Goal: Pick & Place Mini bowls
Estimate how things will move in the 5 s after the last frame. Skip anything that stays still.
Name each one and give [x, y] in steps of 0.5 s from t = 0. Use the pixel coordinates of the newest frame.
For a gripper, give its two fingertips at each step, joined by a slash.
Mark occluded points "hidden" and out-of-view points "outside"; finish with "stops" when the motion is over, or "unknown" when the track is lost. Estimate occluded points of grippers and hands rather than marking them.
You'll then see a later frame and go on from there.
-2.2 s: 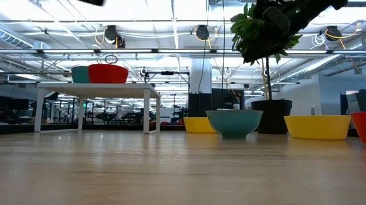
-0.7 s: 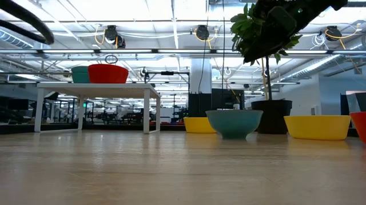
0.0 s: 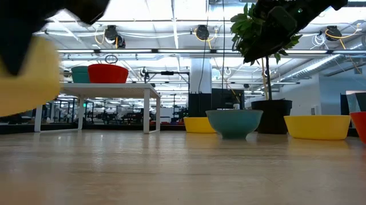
yellow bowl: [16, 77] [144, 49] [167, 44] [146, 66] [141, 77] [141, 79] stops
robot's left gripper: [7, 80]/[8, 80] [161, 43]/[161, 42] [176, 45]/[176, 45] [151, 70]/[152, 70] [148, 81]/[149, 81] [146, 84]/[147, 84] [152, 64]/[156, 64] [150, 52]/[152, 51] [163, 53]/[166, 49] [201, 73]/[206, 70] [202, 109]/[206, 109]
robot's right gripper: [246, 63]/[247, 66] [249, 67]/[249, 69] [247, 66]/[248, 67] [242, 61]/[246, 63] [241, 59]/[245, 61] [241, 59]/[245, 61] [237, 56]/[241, 59] [231, 79]/[234, 83] [249, 79]/[251, 81] [260, 62]/[262, 67] [259, 62]/[261, 66]

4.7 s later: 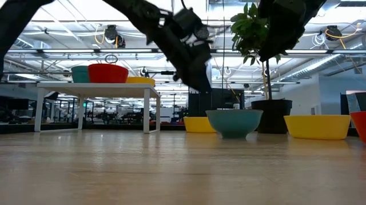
yellow bowl: [140, 82] [140, 82] [140, 82] [140, 82] [140, 82] [140, 82] [140, 82] [139, 82] [136, 81] [134, 81] [132, 81]
yellow bowl: [201, 125] [201, 125] [185, 122] [191, 95] [170, 58] [139, 66] [137, 72] [139, 76] [135, 77] [133, 77] [132, 79]
robot's left gripper: [207, 92]/[212, 91] [202, 115]/[207, 115] [190, 131]/[190, 131] [198, 102]/[198, 102] [183, 52]/[183, 52] [139, 75]/[139, 75] [142, 73]/[142, 73] [146, 84]/[146, 84] [139, 85]/[140, 85] [139, 67]/[142, 68] [170, 46]/[173, 41]
robot's right gripper: [260, 62]/[262, 66] [257, 61]/[260, 65] [253, 59]/[257, 63] [253, 60]/[257, 63] [250, 60]/[255, 63] [245, 55]/[249, 59] [244, 55]/[249, 58] [243, 61]/[248, 64] [241, 66]/[246, 70] stops

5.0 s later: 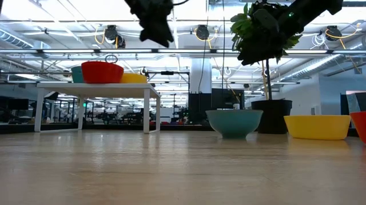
teal bowl: [234, 124] [234, 124] [234, 124] [233, 123] [220, 118] [205, 75] [156, 38] [102, 43] [90, 55] [90, 64] [91, 68]
robot's left gripper: [170, 46]/[173, 41] [190, 62]/[189, 58] [239, 88]/[238, 89] [229, 120]/[232, 122] [231, 114]/[231, 114] [230, 78]/[230, 78] [167, 30]/[167, 30] [107, 44]/[107, 44] [98, 60]/[99, 60] [103, 68]/[103, 69] [103, 72]/[103, 72]
robot's right gripper: [239, 64]/[244, 68] [251, 54]/[251, 60] [273, 47]/[271, 56] [276, 44]/[273, 54] [276, 44]/[273, 54] [276, 44]/[273, 54] [268, 43]/[267, 52] [254, 29]/[256, 38] [246, 41]/[249, 48] [243, 46]/[248, 52] [243, 45]/[247, 52]

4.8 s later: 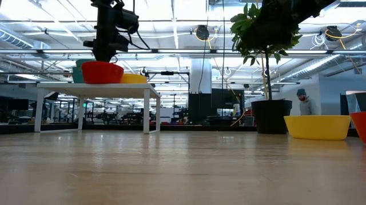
yellow bowl: [317, 127] [317, 127] [317, 127] [317, 127] [317, 127] [317, 127] [312, 127] [292, 126] [260, 123] [251, 126] [250, 126]
robot's left gripper: [104, 72]/[104, 72] [101, 71]/[103, 72] [98, 63]/[102, 64] [131, 43]/[136, 39] outside outside outside outside outside outside [190, 35]/[194, 26]
robot's right gripper: [243, 45]/[247, 52] [243, 45]/[247, 51] [243, 45]/[247, 51] [276, 58]/[283, 65] [294, 102]/[303, 108] [301, 128]/[307, 130] [306, 141]/[307, 140] [288, 141]/[288, 141] [253, 137]/[253, 137] [242, 112]/[243, 117] [264, 48]/[262, 58]

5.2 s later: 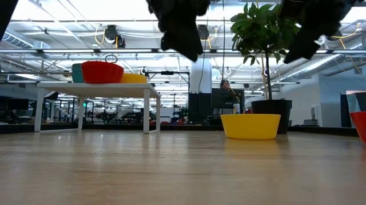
yellow bowl: [250, 126] [250, 126] [246, 124] [227, 89] [177, 58] [143, 60] [132, 70] [132, 73] [135, 76] stops
robot's left gripper: [197, 60]/[201, 53] [238, 87]/[241, 87] [233, 124]/[236, 130] [236, 96]/[236, 97] [190, 39]/[190, 39] [149, 63]/[149, 63] [141, 71]/[141, 71] [141, 75]/[142, 75] [148, 73]/[148, 73] [148, 63]/[154, 61] [161, 29]/[169, 22]
robot's right gripper: [290, 57]/[285, 67] [318, 66]/[310, 77] [326, 66]/[317, 76] [325, 66]/[316, 76] [292, 59]/[288, 67] [272, 63]/[271, 71] [265, 69]/[266, 77] [263, 66]/[264, 76] [264, 67]/[264, 76] [276, 68]/[276, 78] outside/[363, 95]

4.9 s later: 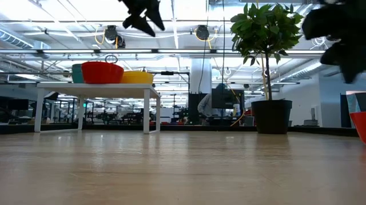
red bowl: [363, 128] [363, 128] [365, 126] [326, 125] [287, 124] [252, 124] [241, 128] [241, 128] [240, 127] [237, 127] [235, 127]
robot's left gripper: [156, 36]/[164, 30] [174, 11]/[181, 0] [177, 6]/outside [177, 5]/outside [178, 5]/outside outside [170, 7]/outside [193, 39]/[192, 33] [243, 66]/[240, 55] [241, 114]/[246, 117] [215, 135]/[218, 139]
robot's right gripper: [360, 80]/[349, 90] outside/[352, 115] outside/[362, 143] [358, 145]/[358, 145] [284, 134]/[284, 134] [241, 140]/[241, 140] [226, 115]/[228, 119] [265, 68]/[263, 77] [334, 69]/[323, 81] [349, 62]/[334, 77] outside/[349, 73]

